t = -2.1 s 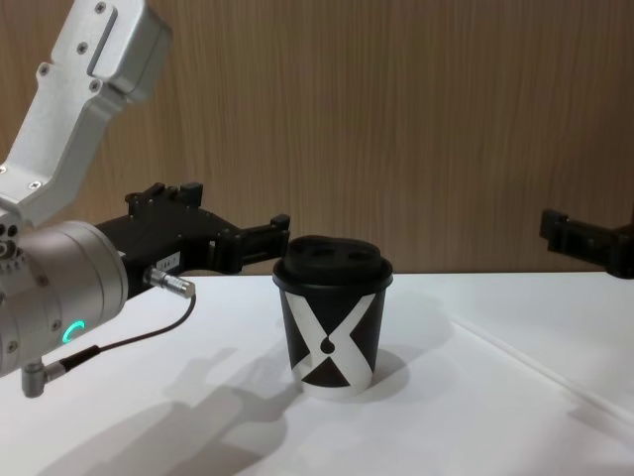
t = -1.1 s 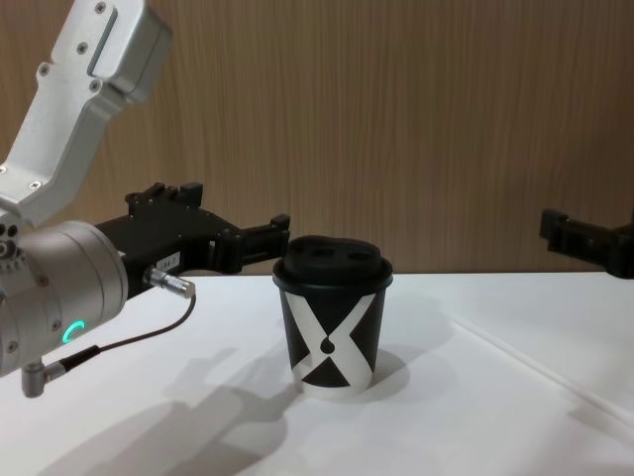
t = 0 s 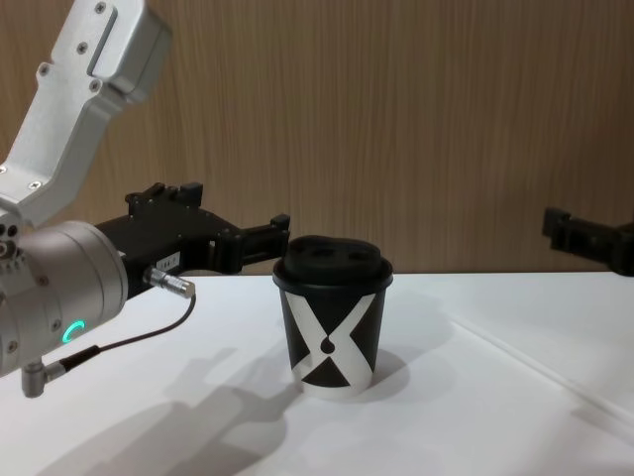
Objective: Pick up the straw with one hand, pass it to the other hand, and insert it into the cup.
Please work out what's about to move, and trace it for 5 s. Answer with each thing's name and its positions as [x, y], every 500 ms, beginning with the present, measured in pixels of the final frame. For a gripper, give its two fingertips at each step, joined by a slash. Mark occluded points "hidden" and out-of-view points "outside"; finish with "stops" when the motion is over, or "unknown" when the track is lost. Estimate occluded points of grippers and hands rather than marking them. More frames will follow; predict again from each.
white straw: [546, 371] [546, 371] [546, 371] [546, 371] [546, 371] [546, 371] [546, 371] [546, 371] [546, 371] [546, 371] [546, 349]
right gripper: [549, 221]/[632, 212] [584, 238]/[632, 225] [590, 279]/[632, 260] [579, 327]/[632, 301] [567, 349]/[628, 321] [555, 365]/[619, 335] [541, 378]/[608, 345] [532, 386]/[599, 353] [535, 389]/[593, 361] [549, 385]/[583, 368] [557, 363]/[580, 351]

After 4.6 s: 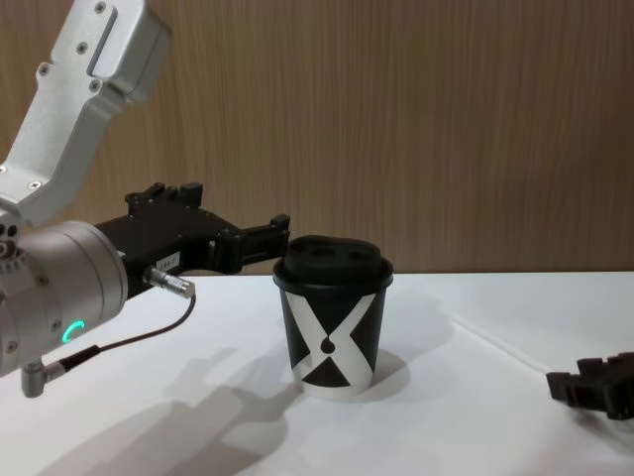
white straw: [546, 371] [545, 344] [545, 317] [545, 269] [540, 139] [522, 30] [503, 1] [479, 1] [462, 1] [457, 2] [456, 2]
left gripper: [196, 191]/[282, 224] [196, 191]/[282, 224] [196, 191]/[282, 224] [196, 191]/[282, 224] [196, 191]/[282, 224] [196, 191]/[282, 224] [196, 190]/[282, 223] [193, 185]/[280, 215] [196, 165]/[282, 189] [217, 120]/[301, 130] [247, 62]/[336, 57]
right gripper: [552, 385]/[580, 370] [558, 357]/[579, 347] [565, 330]/[578, 324] [570, 283]/[577, 280] [561, 154]/[567, 151] [535, 38]/[542, 36] [509, 0]/[516, 0] [484, 0]/[491, 0] [468, 0]/[475, 0] stops

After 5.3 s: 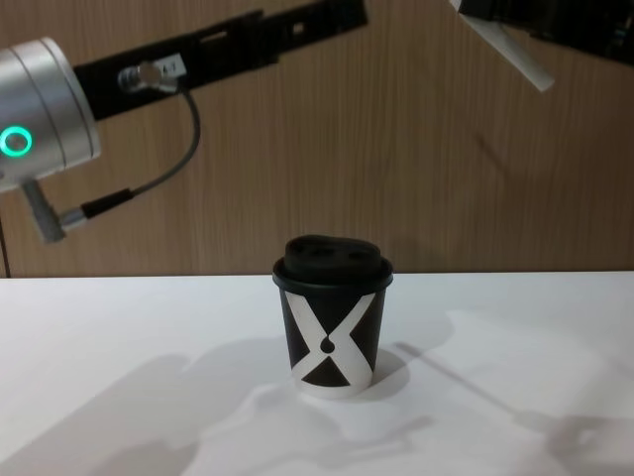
white straw: [456, 2] [456, 2] [456, 2] [456, 2] [456, 2] [456, 2] [456, 2] [456, 2] [456, 2] [456, 2] [440, 10]
left gripper: [260, 22]/[361, 8] [264, 12]/[357, 4] [269, 2]/[354, 1] [302, 0]/[389, 0] [324, 0]/[409, 0] [333, 0]/[415, 0] [338, 0]/[411, 0] [348, 0]/[417, 0] [365, 0]/[396, 0] [373, 0]/[381, 0] [369, 0]/[377, 0]
right gripper: [463, 1]/[470, 0] [463, 1]/[470, 0] [463, 1]/[470, 0] [463, 1]/[470, 0] [463, 1]/[470, 0] [463, 1]/[470, 0] [463, 1]/[470, 0] [463, 1]/[470, 0] [463, 1]/[470, 0] [463, 1]/[470, 0] [449, 0]/[472, 2]

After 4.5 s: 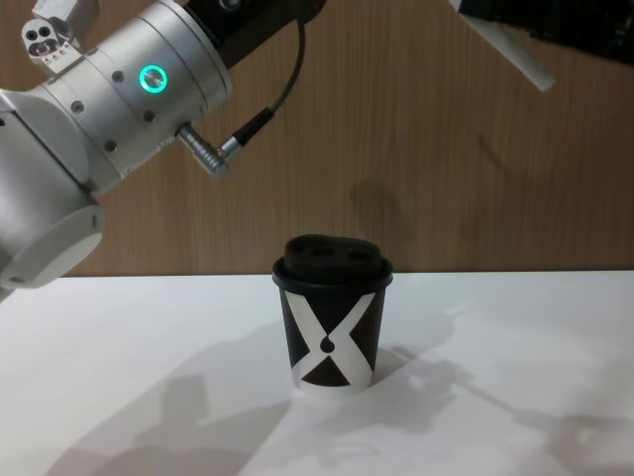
white straw: [456, 2] [440, 10] [425, 18] [387, 45] [351, 70] [329, 88] [327, 101] [327, 111] [328, 121] [333, 132] [342, 154]
left gripper: [373, 0]/[381, 0] [369, 0]/[377, 0] [365, 0]/[372, 0] [352, 0]/[359, 0] [332, 0]/[339, 0] [321, 4]/[327, 1] [323, 17]/[328, 14] [324, 30]/[329, 27] [326, 41]/[330, 39] [332, 52]/[337, 50] [340, 67]/[352, 64]
right gripper: [463, 1]/[470, 0] [449, 0]/[472, 2] [435, 0]/[474, 5] [427, 0]/[484, 8] stops

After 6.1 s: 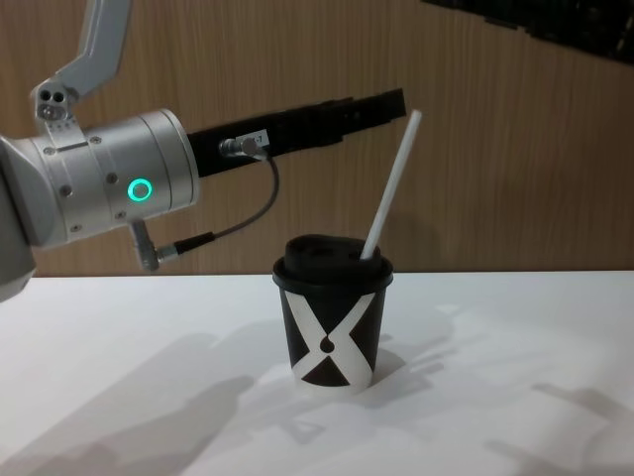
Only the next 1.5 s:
left gripper: [351, 108]/[402, 102] [335, 107]/[396, 99] [319, 107]/[391, 95] [310, 106]/[387, 93]
right gripper: [425, 0]/[489, 10] [441, 28]/[509, 39] [458, 56]/[528, 67] [468, 72]/[540, 84]

